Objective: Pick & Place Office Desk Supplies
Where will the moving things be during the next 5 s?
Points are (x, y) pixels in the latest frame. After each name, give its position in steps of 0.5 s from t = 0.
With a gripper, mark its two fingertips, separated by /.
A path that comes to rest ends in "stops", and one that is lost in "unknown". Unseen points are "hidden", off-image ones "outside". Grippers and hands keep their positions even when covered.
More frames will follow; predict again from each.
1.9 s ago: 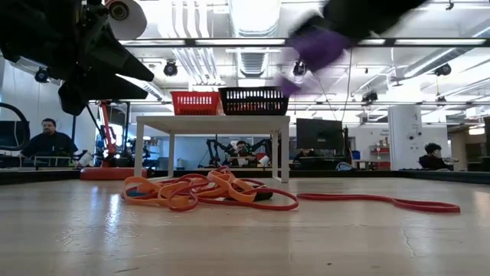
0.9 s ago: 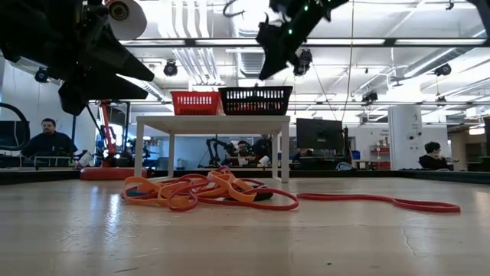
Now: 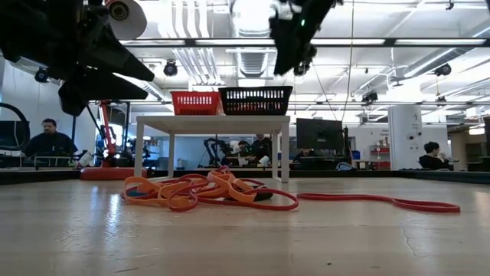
red rubber band: (380, 201) (380, 201) (380, 201) (381, 201) (332, 154) (264, 75) (258, 79) (262, 94) hidden hidden hidden
robot's left gripper: (148, 93)/(153, 76) (147, 94)/(152, 77) (149, 95)/(154, 79) (149, 96)/(154, 79) (149, 96)/(154, 79) (148, 97)/(154, 80) (148, 97)/(154, 81) (148, 97)/(154, 81) (148, 97)/(154, 80) (148, 96)/(154, 80) (150, 122)/(155, 110)
robot's right gripper: (274, 74)/(279, 75) (308, 59)/(306, 64) (364, 161)/(351, 161) (365, 205)/(357, 201) (341, 164)/(341, 163) (258, 54)/(258, 54) (251, 53)/(251, 53) (260, 85)/(261, 85) (255, 57)/(259, 60) (277, 86)/(275, 90) (256, 153)/(257, 157)

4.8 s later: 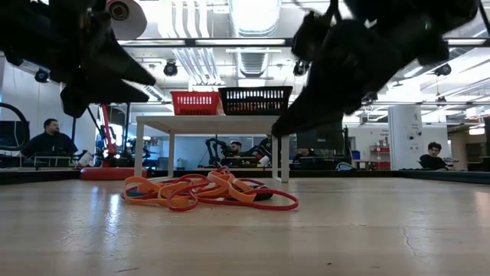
teal rubber band: hidden hidden hidden hidden (173, 146) (191, 109) (200, 119) (203, 129) (206, 132) (208, 133) (229, 144)
red rubber band: (196, 181) (196, 181) (196, 181) (196, 181) (194, 163) (197, 146) (204, 146) (207, 149) (207, 150) (220, 156) (243, 166)
robot's left gripper: (149, 98)/(154, 82) (165, 176)/(171, 168) (171, 187)/(176, 186) (163, 192)/(160, 196) (166, 151)/(166, 151) (184, 91)/(184, 91) (195, 111)/(195, 111) (196, 111)/(196, 111) (196, 110)/(196, 110) (195, 113)/(195, 111) (161, 163)/(164, 156)
robot's right gripper: (275, 130)/(275, 135) (239, 163)/(240, 167) (243, 162)/(244, 166) (242, 162)/(244, 166) (243, 162)/(244, 166) (251, 131)/(253, 134) (237, 89)/(237, 92) (213, 107)/(215, 108) (205, 101)/(207, 102) (214, 116)/(214, 116) (258, 152)/(258, 152)

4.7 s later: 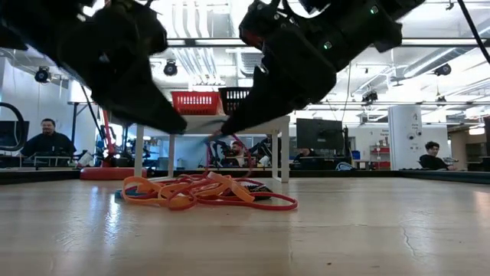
teal rubber band: (208, 133) (242, 152) (276, 170) (310, 188) (310, 188) (309, 189) (269, 127) (237, 59) (250, 74) hidden hidden
red rubber band: (228, 160) (252, 169) (276, 179) (300, 188) (300, 188) (301, 188) (292, 184) (289, 189) stops
small orange rubber band: (173, 188) (169, 188) (165, 187) stops
robot's left gripper: (185, 132)/(184, 127) (158, 168)/(161, 159) (159, 166)/(163, 157) (159, 165)/(163, 156) (163, 162)/(167, 152) stops
robot's right gripper: (226, 131)/(226, 131) (287, 169)/(287, 169) (333, 177)/(334, 173) (309, 161)/(311, 161) (319, 183)/(316, 181) (314, 190)/(314, 190) (270, 117)/(270, 117) (233, 47)/(233, 47) (258, 79)/(258, 79) (262, 85)/(265, 85) (258, 38)/(260, 43)

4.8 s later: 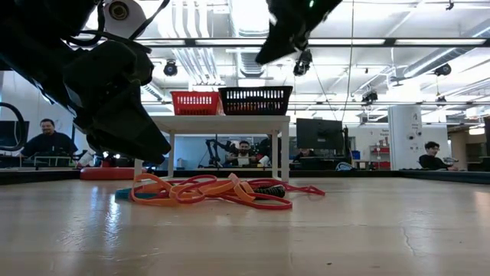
red rubber band: (289, 189) (289, 189) (289, 189) (288, 189) (287, 165) (289, 75) (252, 39) (258, 75) hidden hidden hidden
robot's left gripper: (163, 161)/(168, 152) (163, 161)/(169, 151) (165, 158)/(172, 148) (166, 157)/(173, 147) (166, 157)/(173, 147) (166, 157)/(174, 147) (167, 156)/(174, 146) (166, 156)/(174, 147) (167, 156)/(175, 146) (167, 156)/(175, 146) (174, 147)/(183, 133)
robot's right gripper: (257, 62)/(261, 64) (296, 44)/(291, 51) (322, 142)/(318, 145) (305, 192)/(305, 190) (308, 186)/(308, 185) (294, 53)/(294, 53) (267, 11)/(267, 11) (260, 53)/(260, 53) (263, 62)/(263, 62) (263, 67)/(266, 69) (286, 45)/(287, 48)

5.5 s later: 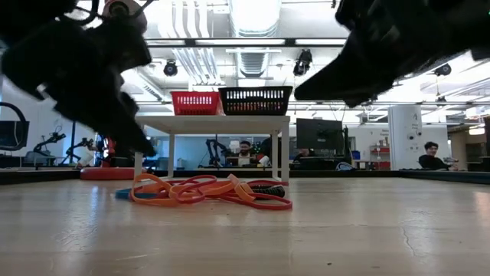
teal rubber band: (138, 194) (138, 194) (138, 194) (158, 160) (179, 127) (200, 94) (207, 97) (220, 97) (263, 81) (252, 62) (255, 92)
small orange rubber band: (162, 187) (162, 187) (162, 187) (168, 186) (175, 184) (181, 182) stops
robot's left gripper: (156, 155)/(149, 150) (136, 177)/(133, 178) (131, 190)/(129, 189) (141, 201)/(141, 202) (180, 95)/(180, 95) (201, 82)/(201, 82) (206, 89)/(206, 89) (205, 91)/(205, 91) (180, 134)/(186, 127) (178, 141)/(184, 134) (179, 139)/(186, 132)
robot's right gripper: (297, 94)/(296, 96) (264, 105)/(264, 107) (256, 99)/(257, 100) (256, 97)/(257, 99) (260, 66)/(260, 69) (253, 66)/(256, 76) (230, 97)/(236, 101) (234, 104)/(235, 104) (264, 72)/(264, 72) (247, 55)/(247, 55) (258, 88)/(261, 89)

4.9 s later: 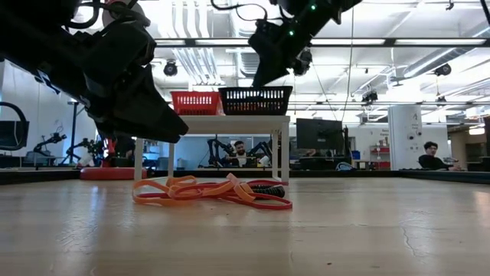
small orange rubber band: (181, 182) (181, 182) (181, 182) (182, 182) (184, 182) (184, 182) (188, 177) (223, 114) (237, 100) (251, 113) (259, 121)
robot's left gripper: (179, 139)/(186, 132) (179, 139)/(186, 131) (179, 145)/(189, 137) (167, 170)/(181, 164) (169, 179)/(180, 177) (176, 187)/(178, 187) (182, 179)/(182, 179) (210, 118)/(210, 118) (220, 99)/(220, 99) (219, 100)/(220, 100) (215, 114)/(222, 101)
robot's right gripper: (254, 85)/(256, 85) (265, 58)/(270, 61) (305, 65)/(305, 69) (294, 130)/(297, 133) (271, 117)/(275, 120) (272, 119)/(275, 122) (272, 119)/(275, 122) (273, 75)/(272, 85) (255, 85)/(256, 93) (248, 101)/(249, 103) (327, 132)/(327, 132)

